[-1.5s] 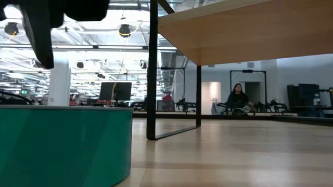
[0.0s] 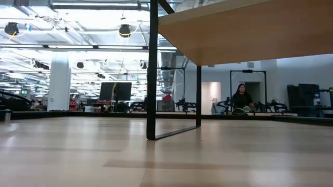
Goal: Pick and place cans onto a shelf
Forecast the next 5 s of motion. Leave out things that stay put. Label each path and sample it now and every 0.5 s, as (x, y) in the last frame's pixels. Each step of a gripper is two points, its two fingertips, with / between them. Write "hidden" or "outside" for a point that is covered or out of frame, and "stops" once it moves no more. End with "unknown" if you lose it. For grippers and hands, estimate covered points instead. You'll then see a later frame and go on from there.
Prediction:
green can: hidden hidden (207, 1) (207, 10) (208, 18) stops
robot's left gripper: outside outside outside outside outside outside outside (104, 6)/(104, 6) (89, 19)/(89, 19) (81, 18)/(81, 18) (88, 41)/(88, 41)
robot's right gripper: outside outside outside outside outside outside outside outside (258, 7)/(258, 7) (260, 25)/(260, 25) (259, 31)/(259, 31)

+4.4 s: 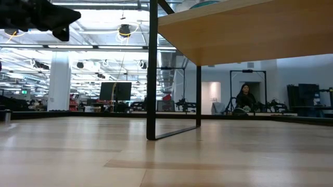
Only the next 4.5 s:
robot's left gripper: (80, 16)/(80, 16) (88, 42)/(88, 42) (87, 43)/(87, 43) stops
robot's right gripper: (259, 22)/(259, 22) (259, 29)/(259, 29) (254, 49)/(254, 49) (252, 62)/(251, 63) stops

